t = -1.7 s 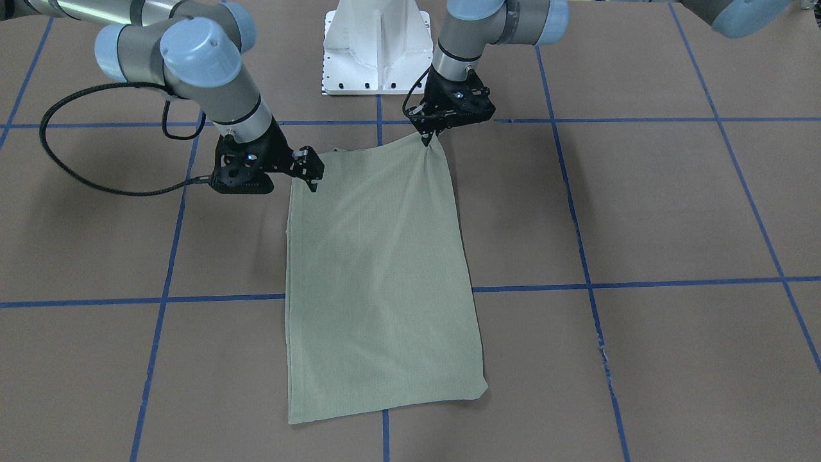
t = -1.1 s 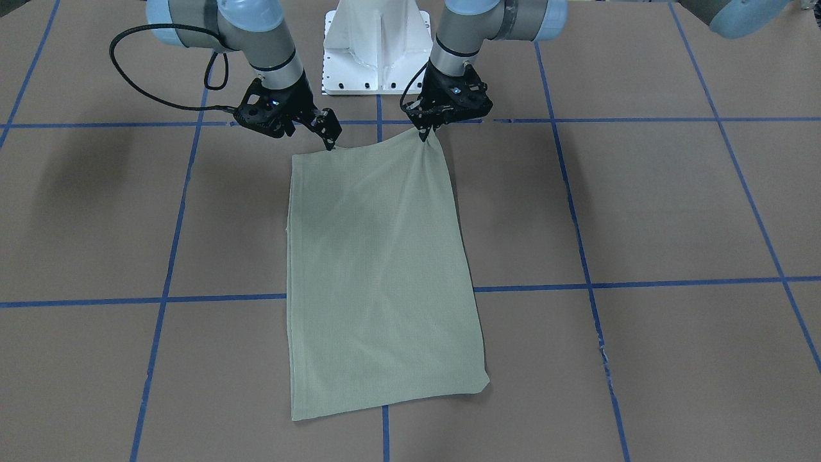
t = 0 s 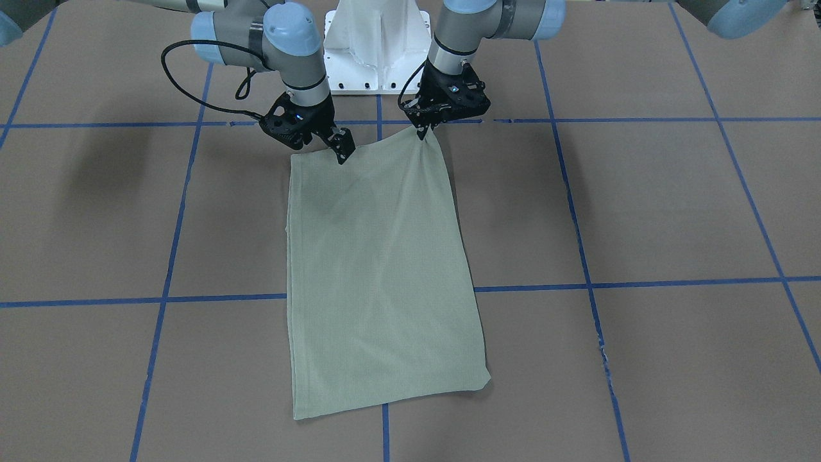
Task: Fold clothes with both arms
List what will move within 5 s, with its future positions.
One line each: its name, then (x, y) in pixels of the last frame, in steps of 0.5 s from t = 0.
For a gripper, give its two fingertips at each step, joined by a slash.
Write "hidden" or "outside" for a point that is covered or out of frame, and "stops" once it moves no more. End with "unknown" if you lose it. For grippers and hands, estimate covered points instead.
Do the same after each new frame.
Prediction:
sage green cloth: (381, 277) (381, 277) (381, 275) (380, 271) (380, 267) (382, 230) (384, 201) (385, 210) (387, 219) (387, 226) (387, 230)
robot's left gripper: (424, 137)/(421, 138) (424, 137)/(421, 137) (424, 136)/(420, 137) (424, 136)/(420, 137) (423, 134)/(420, 134) (422, 101)/(418, 101) (427, 57)/(423, 58) (432, 67)/(428, 67) (435, 125)/(431, 126) (442, 173)/(438, 175) (457, 227)/(445, 232)
robot's right gripper: (344, 163)/(312, 145) (344, 167)/(312, 149) (343, 167)/(313, 149) (335, 161)/(326, 156) (335, 152)/(334, 152) (345, 121)/(344, 120) (351, 72)/(349, 71) (347, 87)/(346, 86) (350, 136)/(348, 135) (349, 199)/(347, 198) (353, 233)/(344, 227)

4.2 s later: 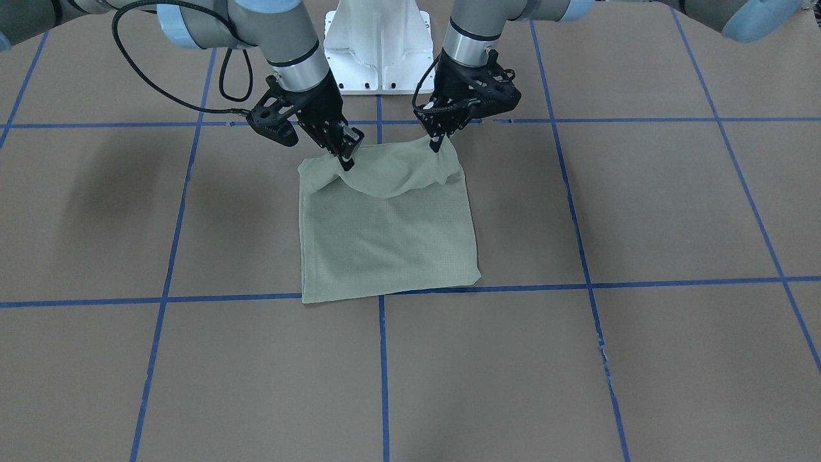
robot's left gripper: (439, 150)/(435, 151) (442, 200)/(438, 202) (492, 256)/(463, 269) (548, 285)/(504, 301) (613, 299)/(565, 311) (642, 299)/(592, 309) (643, 295)/(593, 305) (642, 294)/(592, 304) (639, 291)/(589, 301) (633, 287)/(583, 296) (627, 283)/(577, 290)
robot's right gripper: (349, 169)/(347, 168) (352, 214)/(349, 213) (354, 266)/(329, 247) (358, 277)/(323, 253) (389, 219)/(347, 204) (404, 195)/(362, 188) (396, 244)/(351, 241) (383, 292)/(336, 290) (379, 293)/(330, 290) (371, 286)/(339, 277) (352, 282)/(345, 280)

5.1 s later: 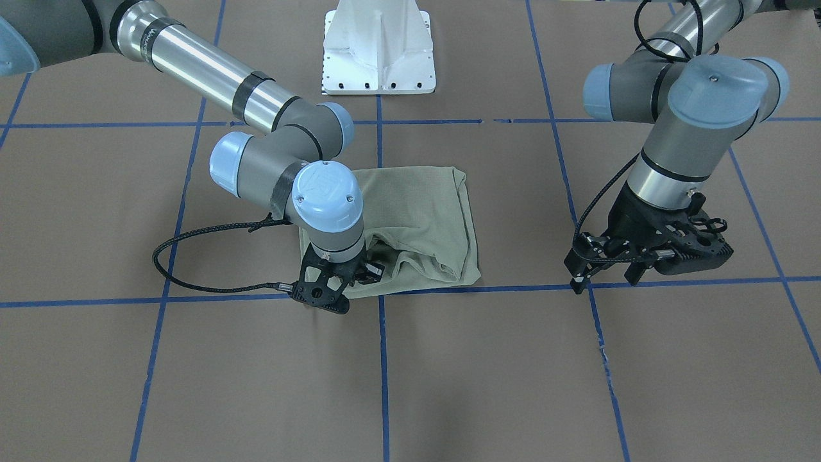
robot's left gripper: (627, 283)/(576, 290) (627, 282)/(576, 289) (626, 282)/(576, 289) (624, 281)/(574, 288) (624, 281)/(573, 288) (621, 280)/(571, 288) (618, 279)/(568, 287) (549, 280)/(506, 287) (532, 273)/(489, 278) (639, 262)/(589, 259) (809, 238)/(750, 228)
robot's right gripper: (353, 282)/(345, 280) (366, 281)/(331, 270) (363, 274)/(325, 262) (356, 271)/(332, 263) (340, 271)/(339, 270) (318, 269)/(317, 268) (318, 277)/(301, 269) (322, 294)/(276, 274) (224, 282)/(169, 272) (81, 253)/(20, 253) outside

